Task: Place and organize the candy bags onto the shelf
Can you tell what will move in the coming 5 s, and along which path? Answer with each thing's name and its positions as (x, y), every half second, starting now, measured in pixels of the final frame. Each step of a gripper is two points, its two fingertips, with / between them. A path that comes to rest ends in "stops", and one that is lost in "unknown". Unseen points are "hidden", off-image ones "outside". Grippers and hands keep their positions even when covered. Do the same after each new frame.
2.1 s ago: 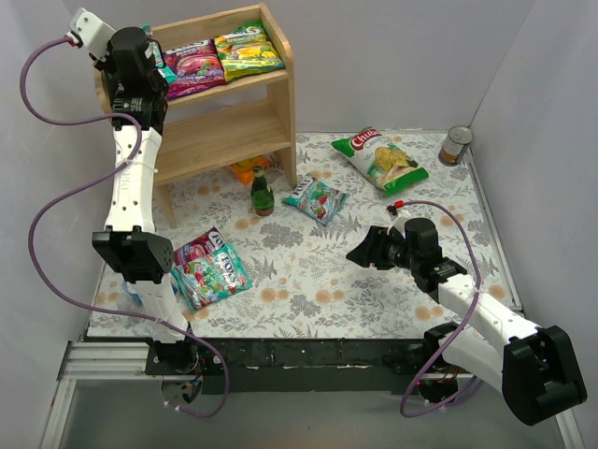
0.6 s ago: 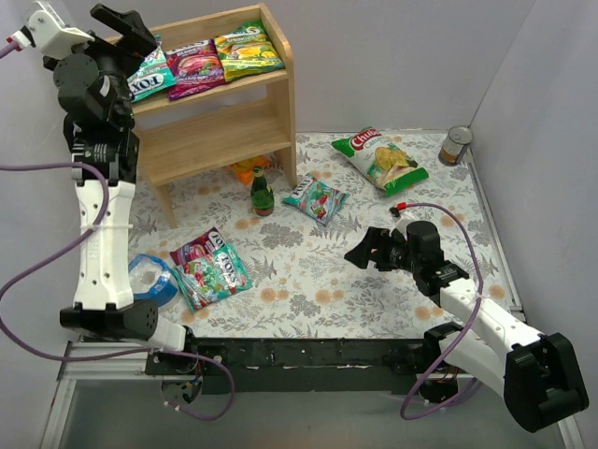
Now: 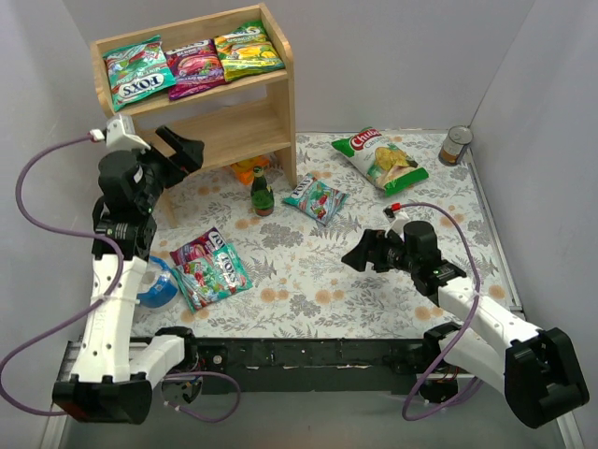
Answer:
teal Fox's candy bag: (212, 278) (212, 278) (212, 278) (212, 279) (229, 278) (267, 270) (280, 268) (278, 266) (279, 268) (284, 265) (295, 240)
robot's left gripper: (172, 158)/(201, 142) (193, 233)/(219, 216) (195, 235)/(221, 218) (196, 234)/(222, 217) (197, 235)/(223, 218) (215, 247)/(238, 230) (244, 264)/(255, 257) (254, 268)/(258, 266) (257, 267)/(261, 264) (244, 265)/(257, 258) (240, 264)/(255, 255)
robot's right gripper: (342, 258)/(362, 256) (292, 272)/(309, 266) (244, 268)/(259, 260) (229, 278)/(238, 267) (241, 277)/(241, 277) (297, 275)/(297, 275) (294, 275)/(313, 275) (290, 267)/(304, 267) (289, 273)/(297, 273) (297, 277)/(297, 277) (309, 248)/(309, 248)

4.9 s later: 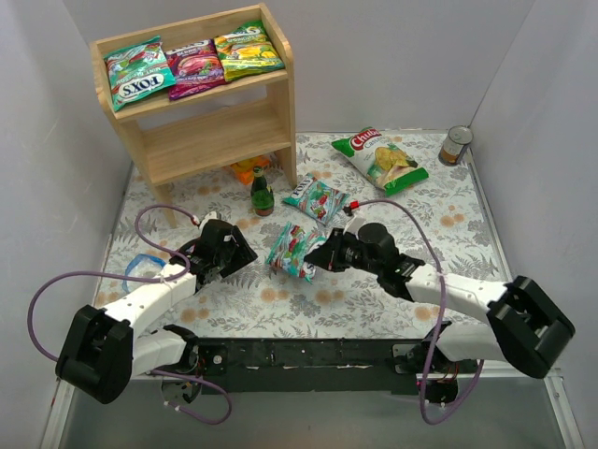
teal Fox's candy bag: (296, 252) (290, 208) (264, 168) (249, 138) (250, 117) (255, 124) (257, 128) stops
robot's left gripper: (240, 264)/(255, 255) (239, 271)/(254, 262) (242, 271)/(257, 262) (234, 268)/(251, 257) (229, 269)/(248, 257) (228, 269)/(248, 256) (227, 270)/(249, 256) (225, 271)/(250, 254) (224, 268)/(251, 251) (229, 254)/(255, 238) (233, 250)/(259, 235)
robot's right gripper: (306, 257)/(307, 257) (303, 216)/(304, 216) (274, 176)/(274, 176) (254, 147)/(255, 147) (254, 122)/(254, 122) (253, 130)/(257, 132) (247, 124)/(268, 133) (259, 141)/(282, 150) (307, 175)/(331, 183) (358, 218)/(382, 227) (346, 230)/(365, 240)

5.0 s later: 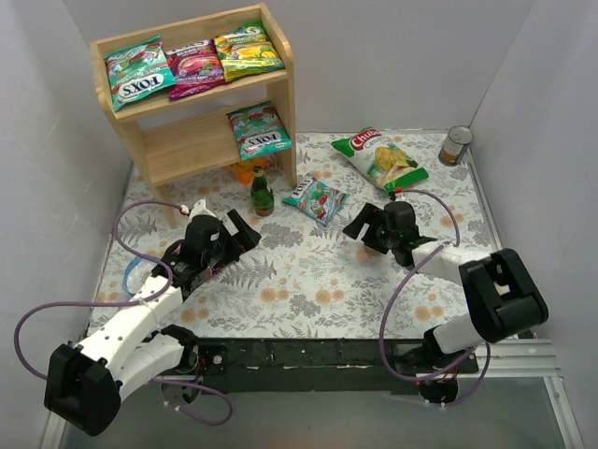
teal Fox's candy bag: (316, 198) (316, 198) (315, 198) (315, 197) (320, 203) (336, 187) (306, 173) (263, 162) (234, 155) (213, 135) (203, 134)
robot's left gripper: (233, 250)/(259, 235) (225, 244)/(253, 230) (221, 246)/(250, 232) (216, 250)/(246, 236) (206, 249)/(236, 233) (202, 248)/(231, 229) (227, 269)/(253, 251) (228, 263)/(251, 246) (217, 263)/(242, 245) (165, 247)/(190, 222) (153, 247)/(179, 220)
robot's right gripper: (345, 229)/(364, 239) (326, 209)/(343, 218) (325, 201)/(337, 208) (331, 207)/(331, 207) (335, 212)/(335, 212) (344, 185)/(344, 185) (325, 181)/(325, 181) (272, 164)/(272, 164) (236, 153)/(236, 153) (210, 134)/(210, 134) (211, 141)/(211, 141)

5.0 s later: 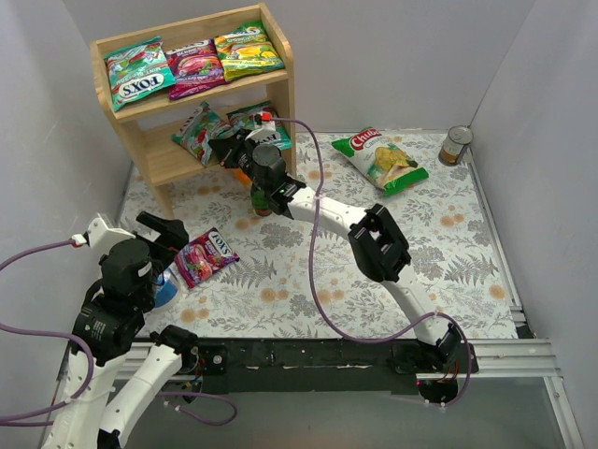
robot's left gripper: (153, 247)/(179, 220) (148, 248)/(174, 220) (146, 250)/(172, 221) (145, 251)/(171, 222) (145, 251)/(171, 223) (152, 245)/(180, 218) (171, 241)/(200, 217) (183, 247)/(212, 225) (180, 245)/(209, 223) (177, 242)/(207, 220) (174, 234)/(204, 213)
robot's right gripper: (211, 141)/(211, 141) (214, 150)/(214, 150) (217, 153)/(217, 153) (216, 155)/(216, 155) (212, 154)/(222, 160) (218, 181)/(236, 187) (212, 229)/(232, 218) (222, 264)/(239, 248) (215, 253)/(230, 240) (219, 253)/(223, 251) (226, 255)/(226, 255)

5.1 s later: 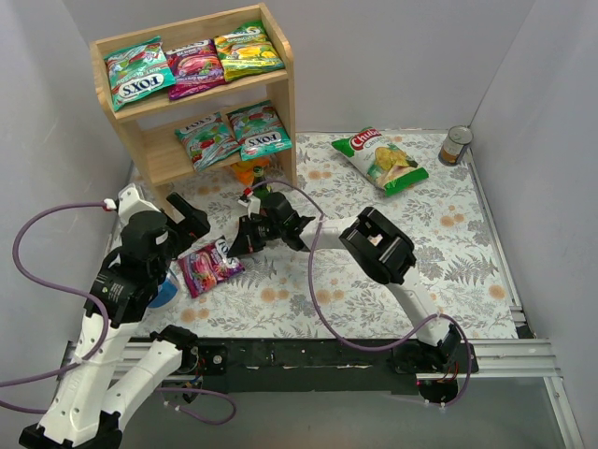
purple Fox's candy bag: (210, 266) (213, 225) (207, 189) (196, 154) (182, 145) stops
robot's left gripper: (173, 233)/(204, 212) (162, 228)/(193, 205) (140, 235)/(169, 206) (133, 246)/(159, 213) (133, 248)/(158, 214) (133, 247)/(158, 214) (142, 241)/(167, 209) (170, 220)/(192, 189) (189, 204)/(198, 173) (177, 176)/(180, 148) (187, 172)/(190, 142)
robot's right gripper: (228, 254)/(228, 254) (222, 210)/(222, 210) (220, 186)/(220, 186) (205, 148)/(205, 148) (192, 143)/(192, 143) (184, 154)/(187, 153) (184, 179)/(204, 169) (223, 207)/(244, 195) (278, 226)/(302, 214) (315, 241)/(339, 231) (322, 243)/(346, 234)

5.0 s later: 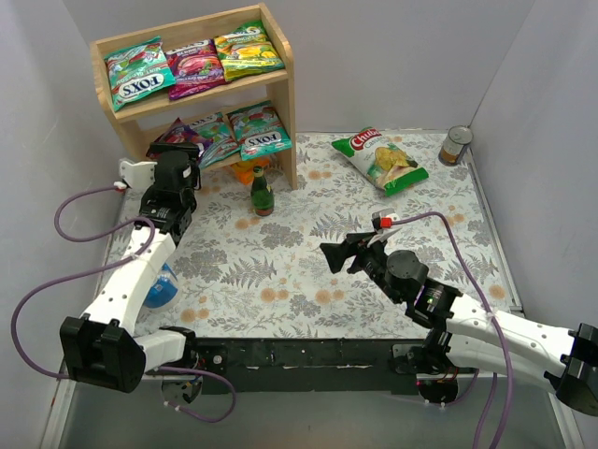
robot's left gripper: (185, 172)/(188, 142) (195, 172)/(199, 143) (188, 174)/(191, 148) (181, 167)/(181, 164) (175, 179)/(177, 159) (181, 178)/(182, 159) (178, 170)/(178, 168) (164, 173)/(164, 171) (166, 171)/(166, 170) (164, 185)/(165, 153) (170, 199)/(182, 167)
robot's right gripper: (322, 243)/(346, 234) (326, 243)/(351, 235) (327, 242)/(352, 235) (328, 242)/(352, 235) (328, 242)/(351, 235) (328, 243)/(352, 237) (329, 243)/(352, 237) (327, 244)/(351, 238) (325, 246)/(348, 240) (325, 248)/(349, 243) (339, 241)/(367, 240)

